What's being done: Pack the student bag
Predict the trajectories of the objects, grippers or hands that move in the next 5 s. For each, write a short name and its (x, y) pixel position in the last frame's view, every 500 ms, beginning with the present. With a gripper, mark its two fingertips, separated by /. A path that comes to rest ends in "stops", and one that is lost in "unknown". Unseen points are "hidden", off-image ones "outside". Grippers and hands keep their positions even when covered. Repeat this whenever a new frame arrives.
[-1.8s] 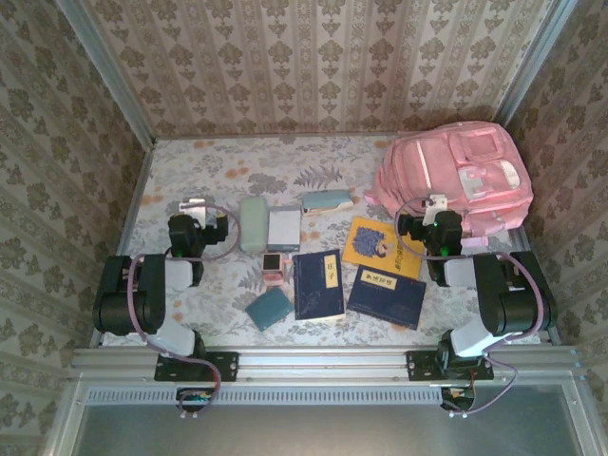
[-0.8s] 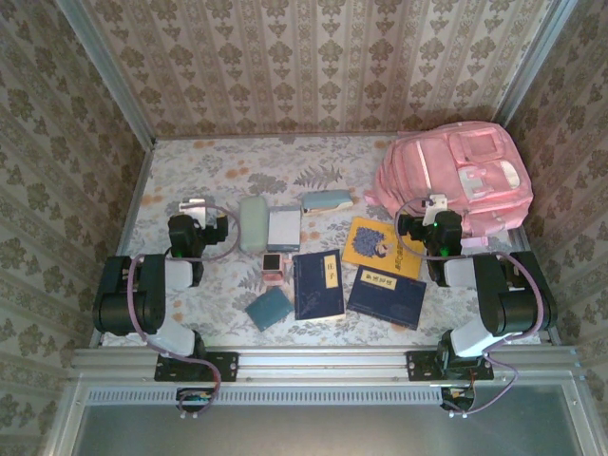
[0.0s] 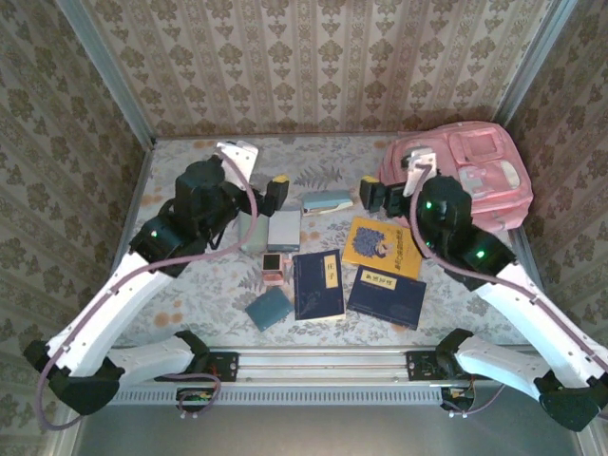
pink backpack: (453, 179) (453, 179) (453, 179) (454, 179) (427, 183) (400, 188) (386, 200) (390, 214) stops
robot's left gripper: (241, 160)/(282, 177) (247, 208)/(281, 208) (250, 212)/(278, 203) (255, 211)/(281, 201) (256, 212)/(281, 201) (256, 211)/(281, 200) (270, 215)/(295, 206) (289, 205)/(313, 200) (312, 192)/(340, 194) (351, 220)/(381, 233) (350, 226)/(377, 245)
robot's right gripper: (368, 177)/(409, 169) (380, 183)/(418, 184) (375, 169)/(395, 169) (379, 178)/(392, 177) (389, 170)/(390, 170) (362, 178)/(362, 178) (372, 239)/(372, 238) (361, 259)/(368, 253) (390, 215)/(415, 214) (437, 232)/(457, 250) (436, 232)/(455, 251)

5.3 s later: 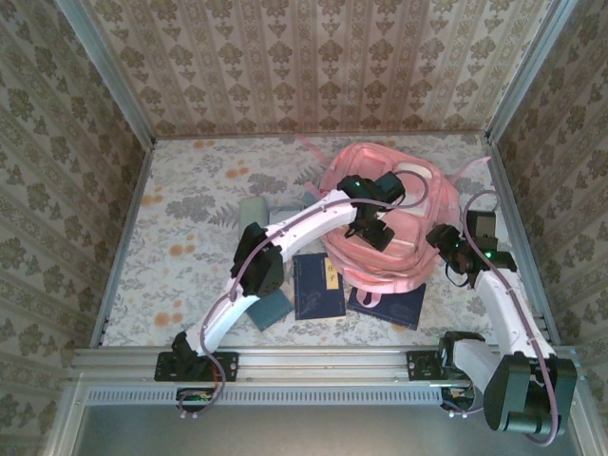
pink backpack: (389, 217) (389, 217) (389, 217) (387, 215) (383, 212) (375, 203) (357, 193) (331, 201) (317, 202) (313, 206) (318, 207)
robot's left gripper: (353, 226)/(378, 243) (351, 224)/(378, 239) (383, 218)/(412, 237) (386, 236)/(412, 258) (398, 246)/(398, 246) (385, 215)/(385, 216) (357, 189)/(358, 189) (327, 184)/(328, 185) (309, 185)/(310, 186) (312, 174)/(312, 174) (319, 181)/(337, 193)
robot's right gripper: (433, 236)/(448, 251) (418, 242)/(429, 253) (447, 227)/(463, 247) (470, 237)/(487, 262) (465, 239)/(480, 258) (446, 230)/(460, 244) (414, 231)/(430, 234) (399, 235)/(415, 233) (375, 238)/(390, 231) (367, 232)/(381, 224) (385, 208)/(404, 206)

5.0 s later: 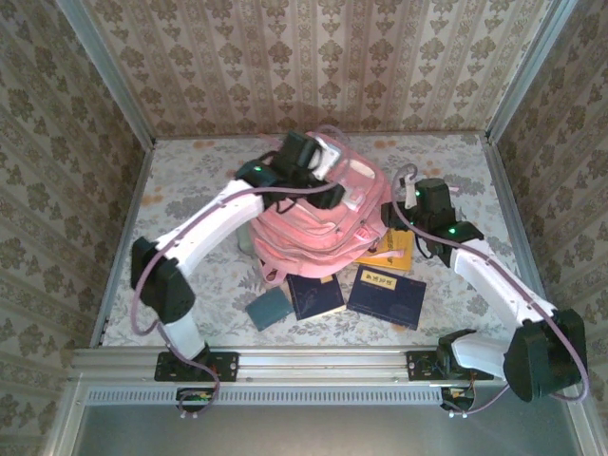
pink backpack: (318, 207) (321, 206) (321, 201) (324, 198) (321, 199) (319, 199) (321, 199) (329, 199) (342, 197) (347, 201) (351, 203)
robot's left gripper: (320, 182)/(339, 194) (328, 218)/(347, 237) (330, 221)/(330, 221) (326, 197)/(326, 197) (321, 195)/(321, 195) (318, 192)/(318, 192) (323, 192)/(324, 192) (338, 194)/(339, 194) (301, 180)/(322, 180) (265, 222)/(288, 213) (292, 212)/(293, 212)
robot's right gripper: (386, 208)/(405, 206) (401, 226)/(423, 229) (396, 230)/(414, 232) (372, 243)/(388, 238) (364, 240)/(379, 232) (364, 234)/(365, 233) (346, 241)/(347, 240) (316, 247)/(316, 247) (349, 240)/(350, 239) (360, 250)/(361, 250) (357, 256)/(358, 256)

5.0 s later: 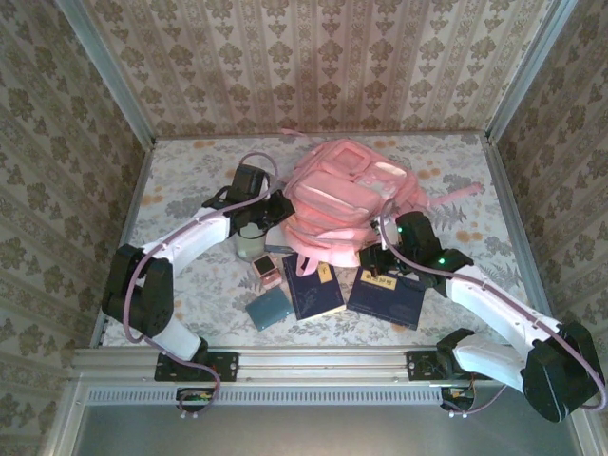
robot's left gripper: (292, 212)/(293, 212) (289, 211)/(289, 210) (288, 209)/(289, 208) (277, 212)/(291, 205) (266, 233)/(283, 231) (281, 264)/(301, 270) (291, 262)/(307, 270) (294, 265)/(294, 265) (294, 262)/(295, 262) stops
robot's right gripper: (357, 256)/(358, 256) (343, 268)/(343, 267) (319, 264)/(321, 263) (299, 260)/(302, 259) (289, 250)/(301, 250) (336, 233)/(350, 233) (339, 240)/(353, 240) (340, 241)/(352, 241) (329, 268)/(341, 257) (312, 271)/(319, 257) (315, 258)/(316, 258)

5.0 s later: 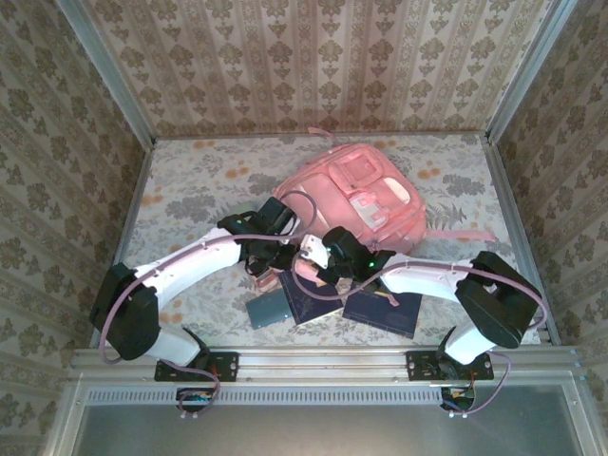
pink backpack: (349, 212) (349, 212) (349, 212) (352, 212) (360, 211) (368, 208) (377, 206) (380, 206) (382, 206) (388, 204) (394, 201)
robot's left gripper: (291, 261)/(291, 261) (291, 262)/(294, 263) (292, 265)/(295, 266) (290, 256)/(291, 256) (278, 238)/(278, 238) (315, 242)/(315, 242) (347, 247)/(347, 247) (356, 254)/(357, 254) (361, 257)/(361, 257) (357, 255)/(357, 256) (335, 230)/(335, 230)
robot's right gripper: (315, 258)/(315, 258) (317, 257)/(317, 256) (317, 258)/(318, 257) (323, 252)/(324, 252) (337, 249)/(338, 249) (362, 239)/(370, 230) (384, 223)/(393, 223) (384, 249)/(391, 268) (380, 252)/(382, 268) (394, 255)/(395, 256) (416, 247)/(416, 248)

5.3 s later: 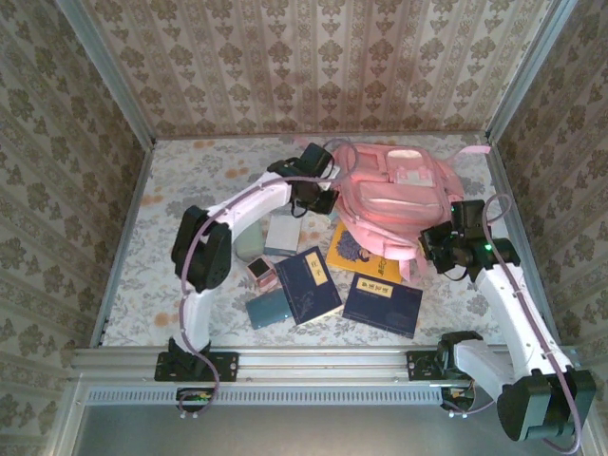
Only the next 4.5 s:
pink backpack: (398, 199) (396, 194) (393, 188) stops
pink pencil sharpener: (262, 273) (262, 273) (262, 273) (262, 273) (262, 273) (263, 273) (281, 267) (367, 232) (437, 226) hidden
robot's left gripper: (328, 207)/(328, 207) (321, 195)/(327, 196) (284, 187)/(302, 189) (235, 204)/(259, 201) (201, 217)/(225, 207) (170, 236)/(193, 218) (174, 235)/(196, 217) (243, 179)/(270, 174) (365, 173)/(384, 181) (388, 195)/(406, 202)
robot's right gripper: (422, 244)/(422, 244) (424, 231)/(425, 232) (432, 211)/(442, 218) (362, 216)/(390, 215) (282, 267)/(309, 250) (251, 281)/(275, 261) (258, 279)/(273, 267) (341, 211)/(360, 212) (431, 220)/(446, 232) (453, 236)/(466, 250)

